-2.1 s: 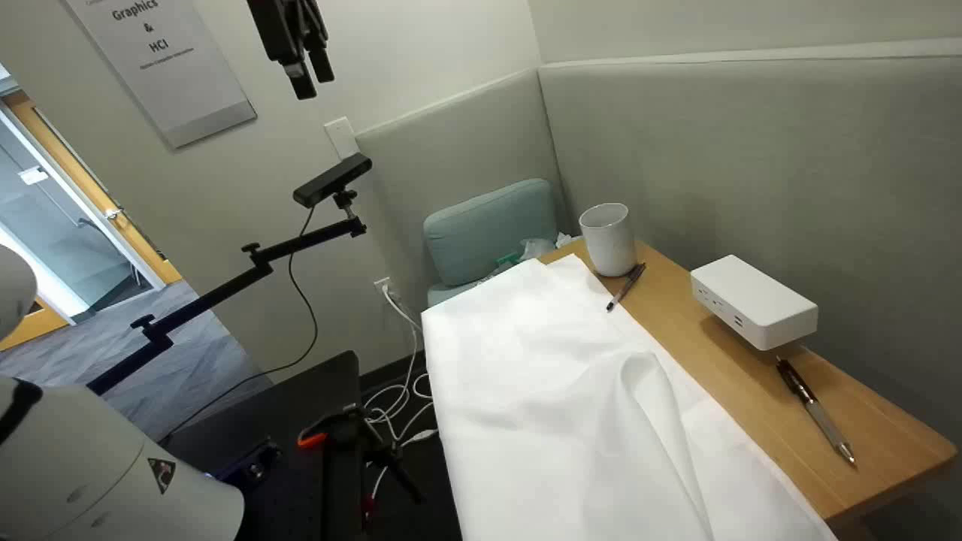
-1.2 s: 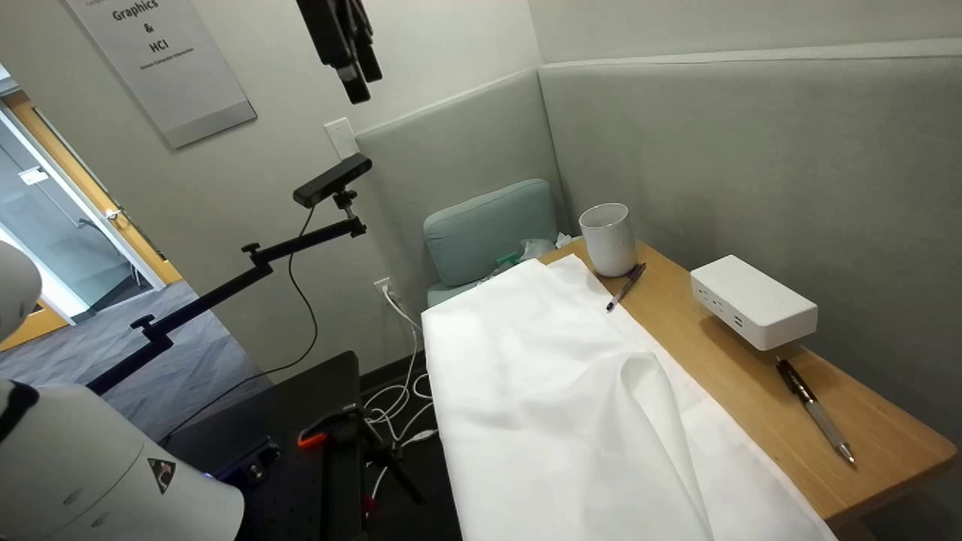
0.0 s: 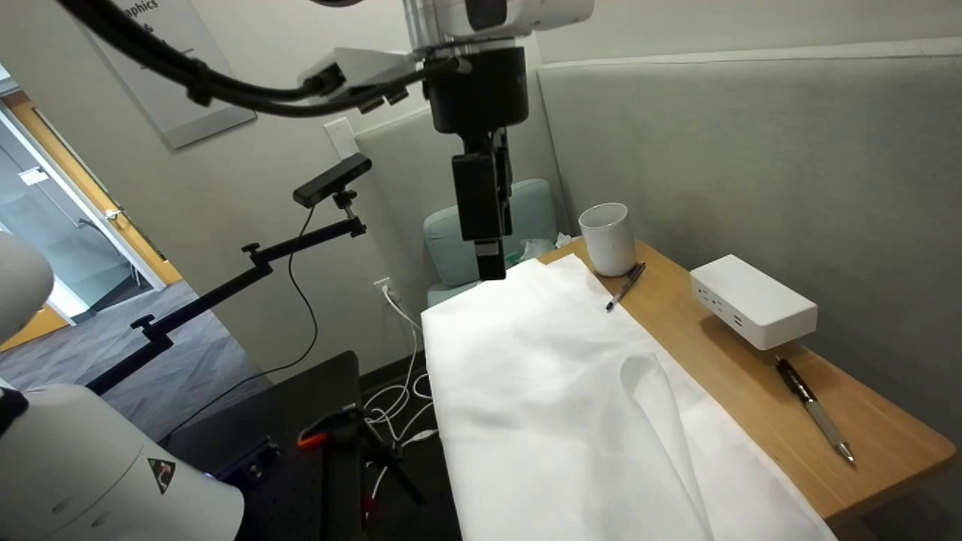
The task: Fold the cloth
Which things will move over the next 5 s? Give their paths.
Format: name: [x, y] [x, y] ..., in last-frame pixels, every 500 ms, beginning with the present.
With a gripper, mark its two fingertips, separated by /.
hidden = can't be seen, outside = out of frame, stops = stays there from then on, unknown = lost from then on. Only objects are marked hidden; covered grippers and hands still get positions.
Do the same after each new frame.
gripper: [498, 276]/[504, 235] [517, 318]/[515, 257] [581, 425]/[560, 337] [620, 453]/[596, 365] [652, 470]/[624, 383] [662, 530]/[632, 437] outside/[659, 487] outside/[681, 526] outside outside outside

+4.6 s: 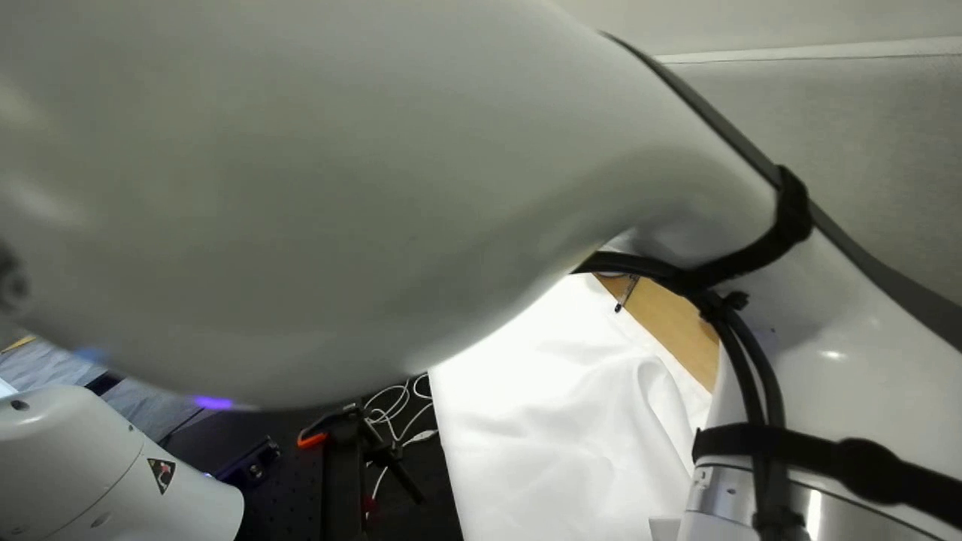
white cloth: [607, 434] [604, 435] [601, 436] [599, 432] [597, 428] [595, 421] [593, 399] [580, 379] [563, 377] [553, 373] [545, 365]
gripper: outside outside [647, 469]/[644, 462] [604, 413]/[602, 408] [566, 368]/[565, 363] [566, 370]/[564, 365] [560, 289]/[558, 287] [496, 241]/[495, 240] [456, 255]/[455, 254] [455, 258]/[454, 257] [449, 235]/[448, 235]

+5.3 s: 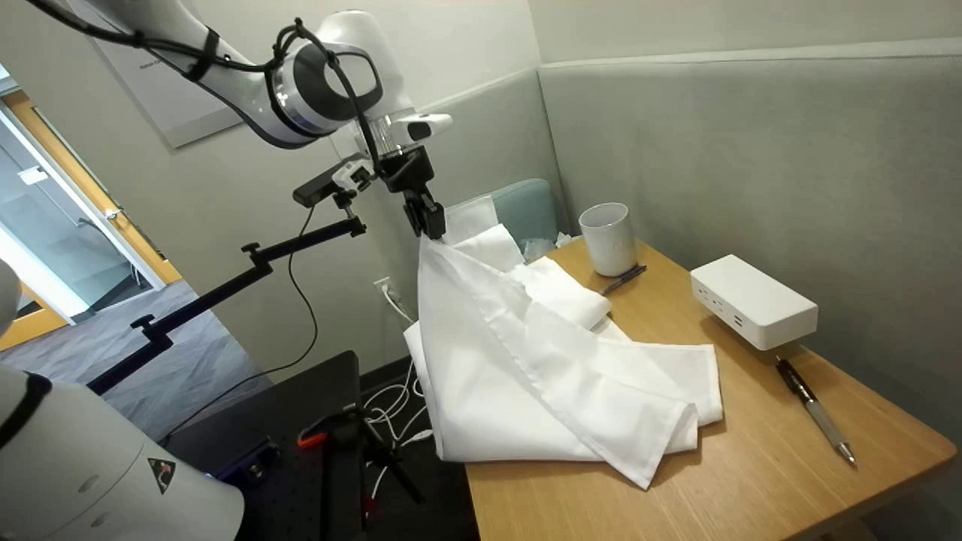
white cloth: [537, 358] [542, 366] [543, 368] [543, 368] [543, 368] [543, 368] [543, 368] [543, 368] [541, 366] [537, 358] [521, 340]
gripper: [443, 256]/[441, 256] [450, 282]/[444, 278] [461, 259]/[444, 251] [468, 260]/[466, 249] [502, 317]/[513, 287] [506, 336]/[519, 303] [549, 392]/[563, 345] [559, 427]/[572, 379] [574, 404]/[580, 381] [580, 385]/[580, 384] [547, 335]/[547, 333]

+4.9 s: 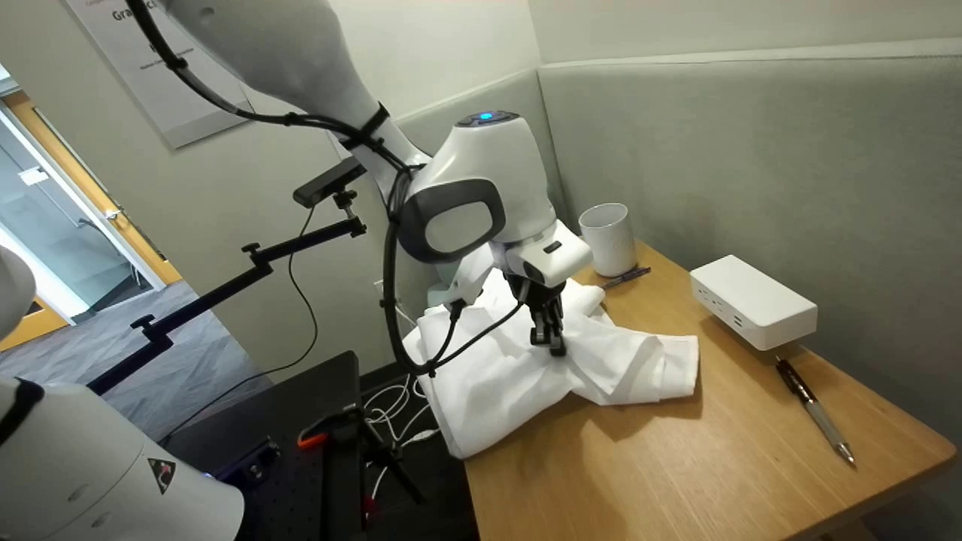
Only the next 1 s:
white cloth: [531, 349] [494, 315] [503, 325]
gripper: [561, 353]/[561, 352] [508, 286]/[507, 285] [471, 270]/[467, 264]

